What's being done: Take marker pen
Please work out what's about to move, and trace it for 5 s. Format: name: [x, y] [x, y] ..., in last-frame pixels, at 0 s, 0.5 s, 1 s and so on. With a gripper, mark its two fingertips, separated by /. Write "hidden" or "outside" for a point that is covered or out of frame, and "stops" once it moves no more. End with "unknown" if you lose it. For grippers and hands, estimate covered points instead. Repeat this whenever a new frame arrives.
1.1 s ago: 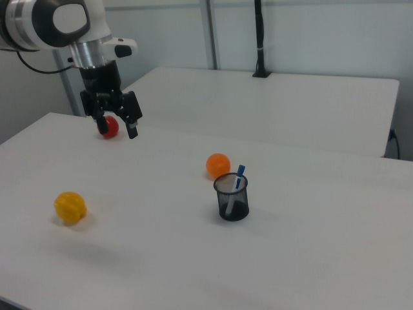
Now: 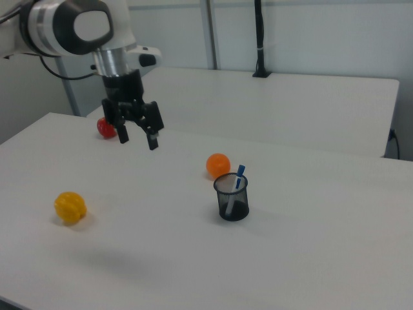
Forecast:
blue and white marker pen: [235, 190] [235, 190] [235, 190] [235, 190] [235, 190] [235, 190] [237, 182] [239, 173] [205, 167] [172, 161] [136, 174]
gripper: [155, 148]/[128, 143] [206, 156]/[180, 148] [237, 158]/[211, 151] [251, 170]/[228, 162] [248, 171]/[236, 168] [246, 171]/[239, 169] [245, 170]/[240, 169] [247, 154]/[242, 152] [239, 119]/[234, 117] [190, 134]/[185, 133] [132, 153]/[127, 152]

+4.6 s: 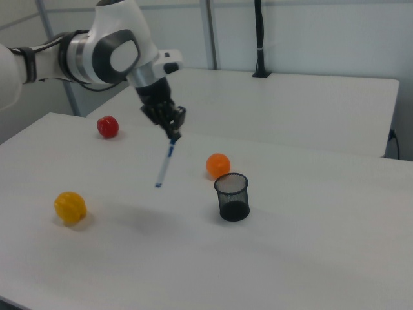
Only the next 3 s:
blue and white marker pen: [166, 160] [130, 177] [119, 196] [123, 210] [123, 214] stops
gripper: [180, 138]/[175, 137] [130, 154]/[125, 153] [131, 180]/[125, 179] [138, 190]/[133, 190] [144, 188]/[127, 184] [146, 166]/[121, 162] [129, 138]/[102, 134]

